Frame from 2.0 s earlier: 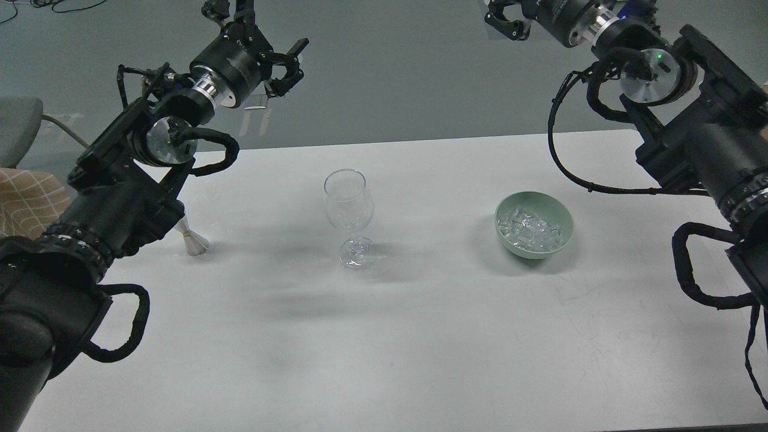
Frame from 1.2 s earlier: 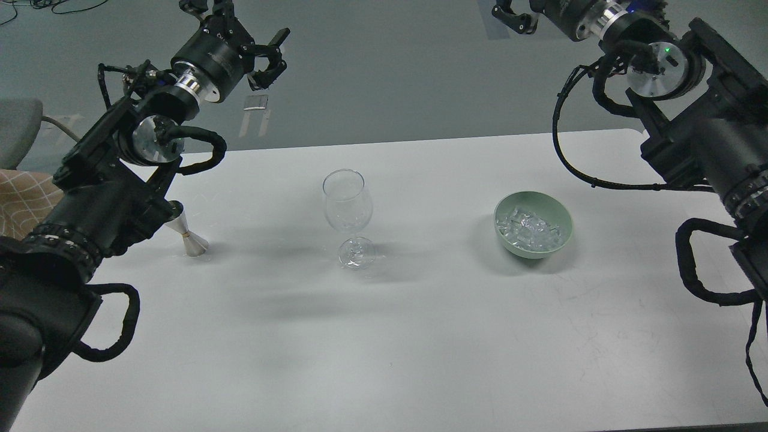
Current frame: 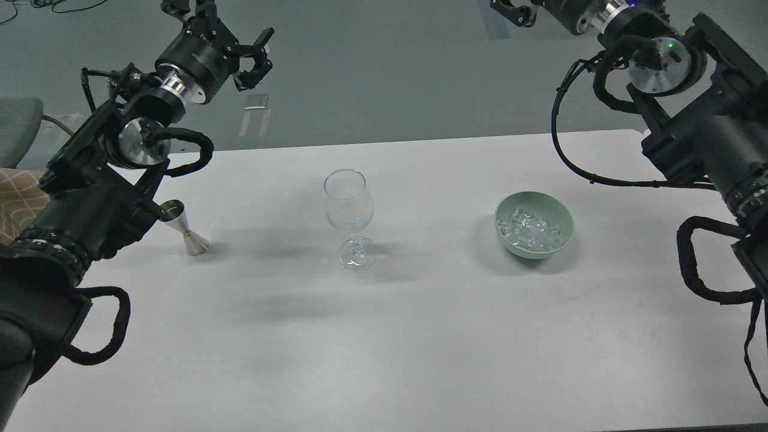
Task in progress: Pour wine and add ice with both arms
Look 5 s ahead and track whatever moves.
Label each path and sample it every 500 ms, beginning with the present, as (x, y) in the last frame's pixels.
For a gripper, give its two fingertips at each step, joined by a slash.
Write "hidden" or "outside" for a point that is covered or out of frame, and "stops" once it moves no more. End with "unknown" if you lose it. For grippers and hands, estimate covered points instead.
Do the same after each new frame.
robot's left gripper: outside/(268, 28) outside/(279, 9) outside/(240, 5) (175, 77)/(227, 119) (164, 167)/(195, 182) (164, 227)/(188, 234) (148, 245)/(174, 250) (156, 237)/(181, 241) (172, 230)/(196, 234) (172, 222)/(195, 226) (178, 217)/(197, 220)

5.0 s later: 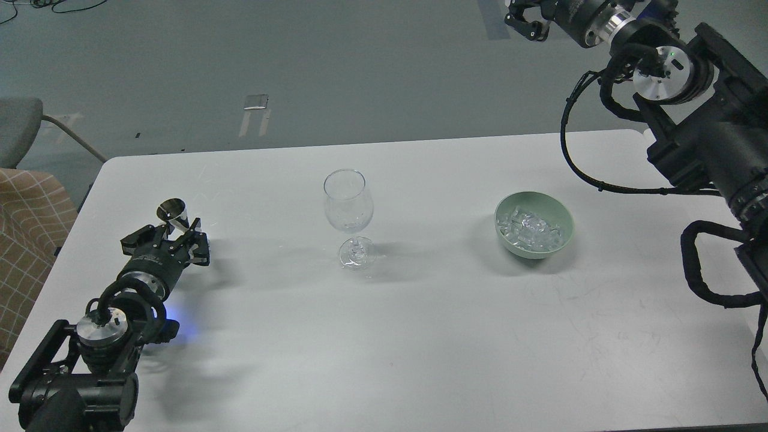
steel jigger: (184, 226) (186, 222) (185, 207) (188, 168) (197, 123) (227, 92) (272, 107) (294, 125) (308, 138) (315, 149) (308, 155)
robot's left gripper: (177, 218)/(197, 221) (185, 211)/(199, 213) (189, 205)/(195, 205) (183, 152)/(189, 153) (201, 102)/(207, 104) (245, 91)/(250, 94) (282, 106)/(287, 110) (303, 121)/(308, 126) (317, 140)/(321, 145) (319, 144)/(323, 149) (310, 149)/(313, 154)

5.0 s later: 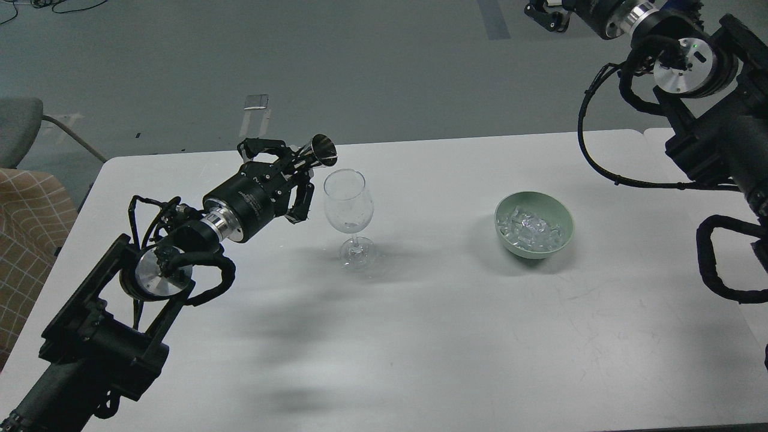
steel jigger: (307, 156) (309, 156) (310, 155) (308, 156) (306, 157) (304, 155) (308, 150) (302, 124) (308, 92) (280, 79) (178, 81)
robot's left gripper: (310, 149)/(314, 154) (311, 147)/(314, 152) (311, 145)/(314, 151) (309, 144)/(311, 149) (307, 144)/(309, 149) (304, 139)/(306, 144) (309, 130)/(310, 135) (302, 100)/(302, 106) (308, 62)/(306, 68) (277, 44)/(281, 52) (161, 88)/(169, 91)
robot's right gripper: outside outside outside outside/(539, 13) outside/(539, 12) outside/(538, 7) outside/(540, 7) outside/(541, 5) outside/(543, 3) outside outside/(548, 4)

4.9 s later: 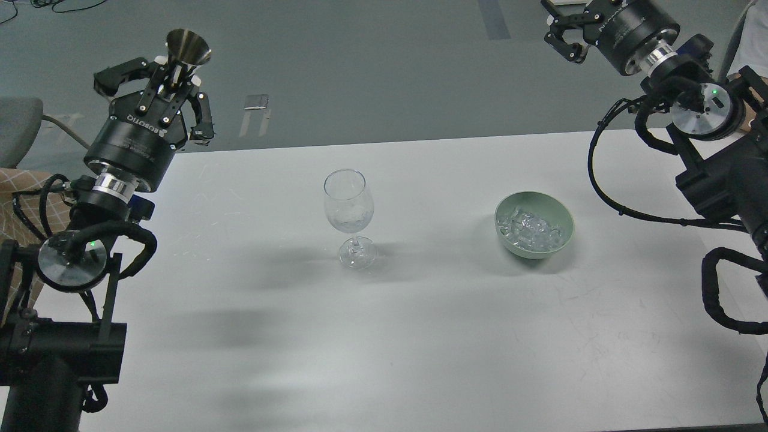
steel jigger: (181, 62) (166, 164) (177, 177) (192, 179) (200, 192) (203, 199) stops
robot's left gripper: (172, 62)/(180, 66) (166, 160)/(174, 162) (183, 183)/(194, 186) (192, 178)/(208, 182) (187, 175)/(211, 181) (188, 175)/(212, 181) (185, 170)/(215, 178) (184, 164)/(217, 173) (165, 119)/(209, 132) (134, 35)/(192, 68) (120, 19)/(181, 50)
robot's right gripper: outside/(548, 2) outside/(544, 19) outside/(533, 39) outside/(530, 43) outside/(532, 43) outside/(533, 41) outside/(534, 41) outside/(534, 40) outside/(534, 36) outside/(534, 20) outside/(518, 39)

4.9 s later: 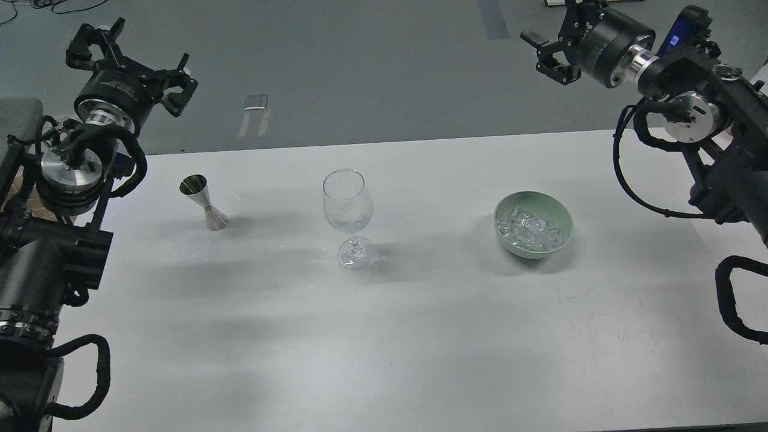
clear ice cube: (529, 230) (529, 230) (529, 230) (529, 230) (529, 230) (529, 230) (529, 230) (533, 218) (537, 206) (536, 175) (508, 124)
robot's left gripper: (122, 23)/(182, 55) (99, 6)/(166, 37) (84, 6)/(152, 37) (75, 8)/(145, 40) (59, 4)/(133, 33) (57, 11)/(130, 38) (58, 17)/(130, 44) (57, 29)/(129, 55) (56, 28)/(128, 54) (58, 28)/(130, 54) (64, 30)/(135, 56)
robot's right gripper: outside/(524, 33) outside/(535, 41) (511, 114)/(555, 110) (532, 185)/(573, 169) (515, 226)/(547, 211) (522, 226)/(554, 211) (523, 231)/(546, 221) (526, 234)/(536, 230) (531, 217)/(533, 216) (538, 168)/(539, 167) (508, 120)/(508, 119)

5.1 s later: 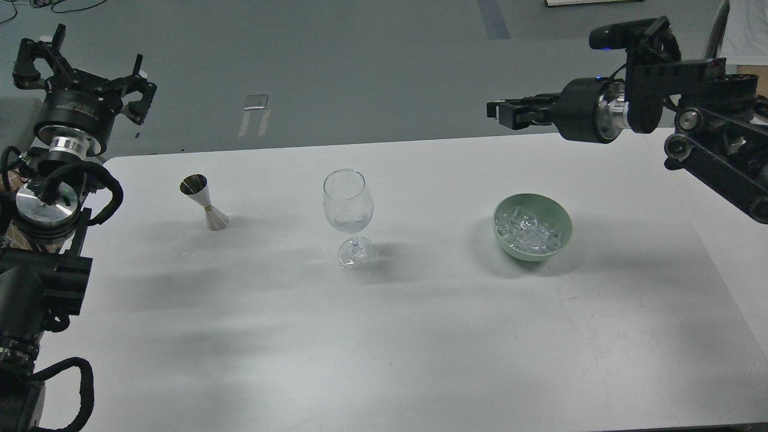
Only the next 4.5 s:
clear ice cube: (497, 113) (373, 135) (337, 165) (339, 172) (343, 169) (343, 168) (345, 185) (349, 217) stops
robot's left gripper: (64, 30)/(134, 56) (49, 27)/(121, 53) (48, 27)/(121, 54) (49, 27)/(121, 54) (47, 26)/(120, 53) (45, 26)/(118, 53) (44, 25)/(117, 52) (48, 27)/(120, 54) (99, 36)/(162, 70) (126, 24)/(186, 62)
robot's right gripper: (488, 111)/(488, 111) (360, 132)/(360, 132) (326, 166)/(327, 166) (332, 170)/(335, 169) (335, 166)/(343, 163) (334, 167)/(345, 163) (333, 169)/(348, 162) (333, 108)/(377, 102) outside outside

